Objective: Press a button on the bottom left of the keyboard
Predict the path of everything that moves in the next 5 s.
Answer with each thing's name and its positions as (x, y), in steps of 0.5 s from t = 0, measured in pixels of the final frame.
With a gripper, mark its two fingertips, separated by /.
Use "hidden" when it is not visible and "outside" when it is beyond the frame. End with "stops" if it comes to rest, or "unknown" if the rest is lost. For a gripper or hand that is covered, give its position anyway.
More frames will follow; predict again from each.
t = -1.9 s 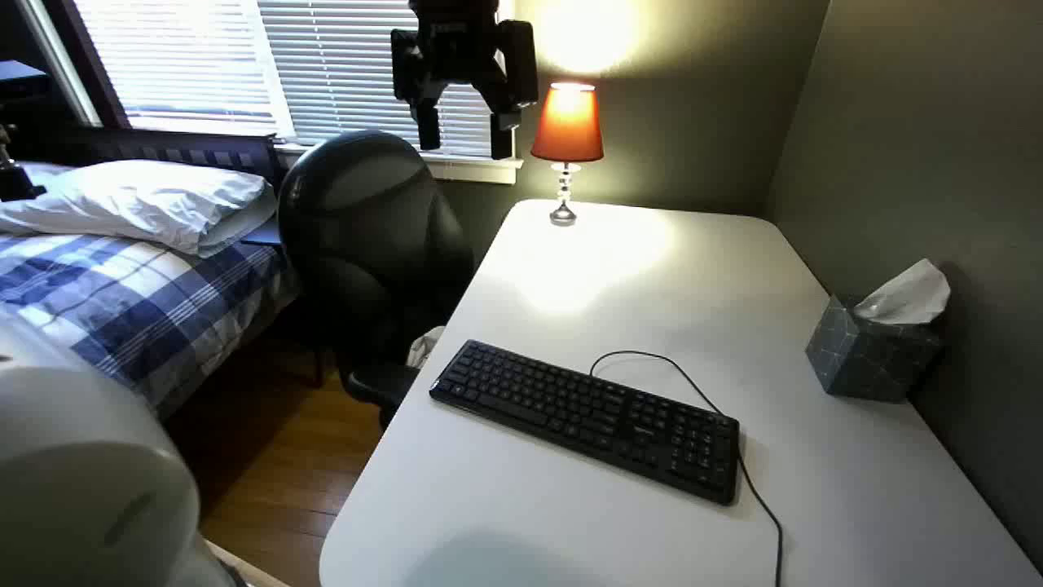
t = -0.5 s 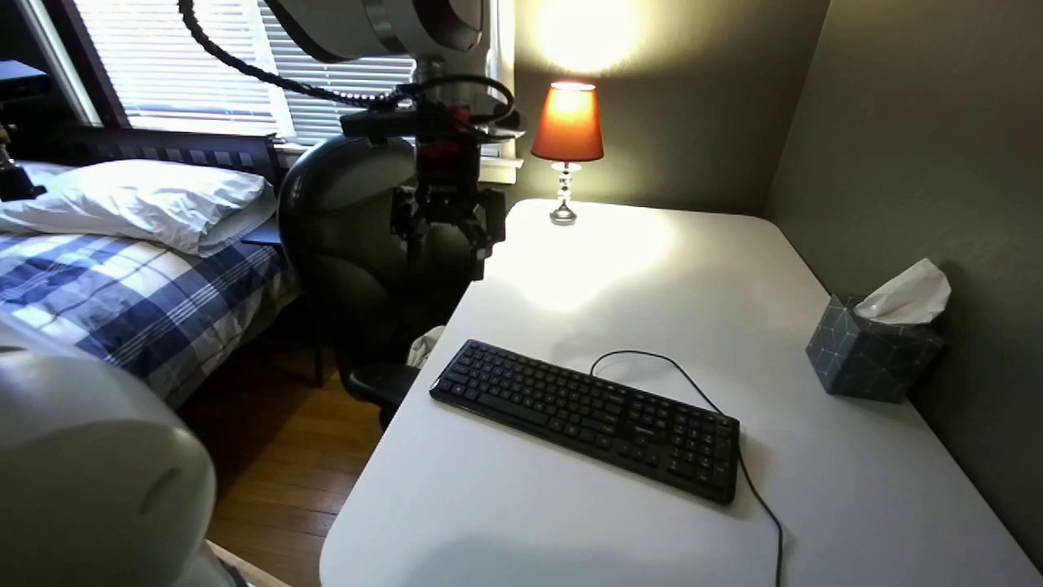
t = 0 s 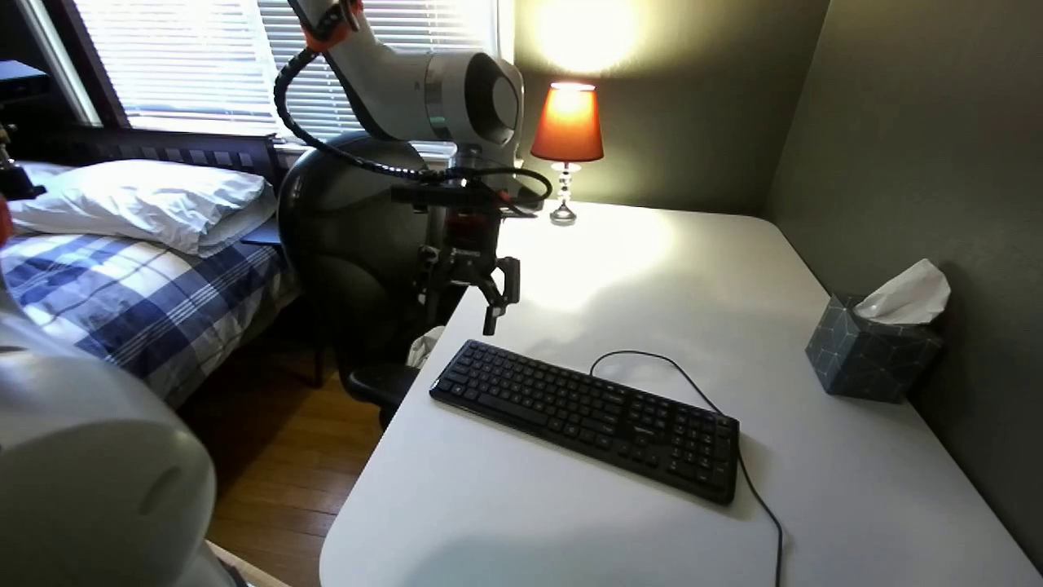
gripper: (489, 335)/(433, 325) (493, 340)/(437, 330) (494, 351)/(440, 341) (491, 366)/(445, 357) (475, 375)/(460, 372) (469, 375)/(469, 375) (474, 377)/(473, 377) stops

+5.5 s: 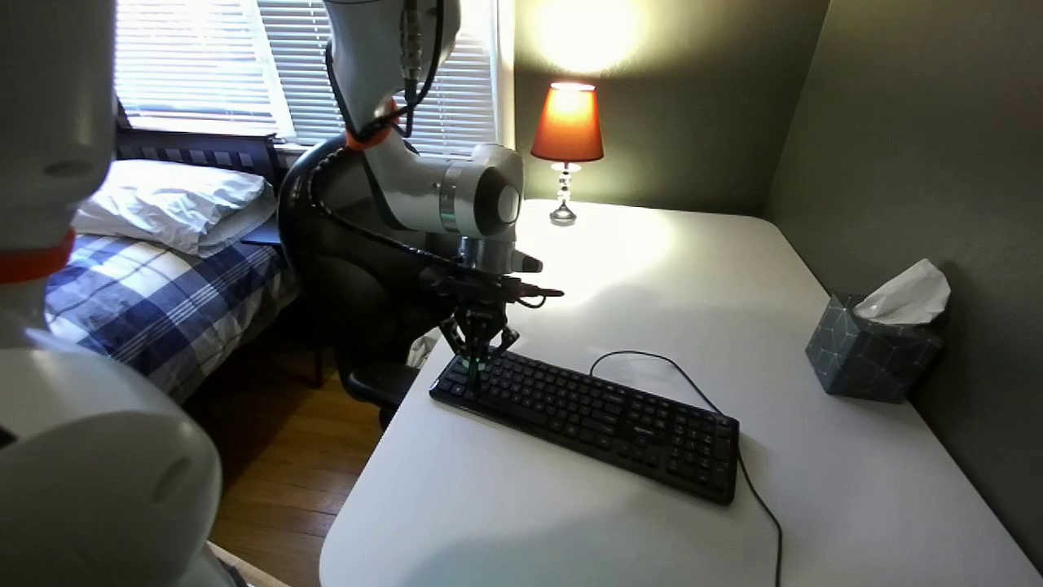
gripper: (476, 383)/(475, 383) (475, 384)/(475, 384) (475, 385)/(475, 385) (475, 384)/(475, 384) (475, 385)/(475, 384) (475, 385)/(475, 384) (476, 383)/(475, 383) (477, 379)/(475, 378) (492, 373)/(460, 367) (502, 362)/(450, 351) (501, 353)/(449, 342)

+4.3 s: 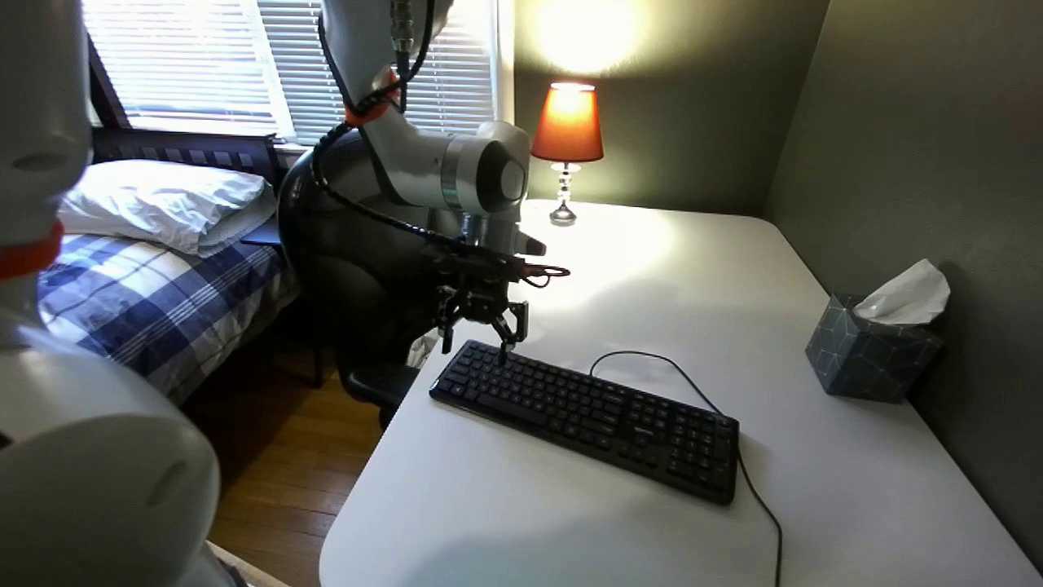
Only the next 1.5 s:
gripper: (501, 365)/(451, 355) (501, 356)/(449, 345) (499, 345)/(447, 334) (496, 326)/(443, 315)

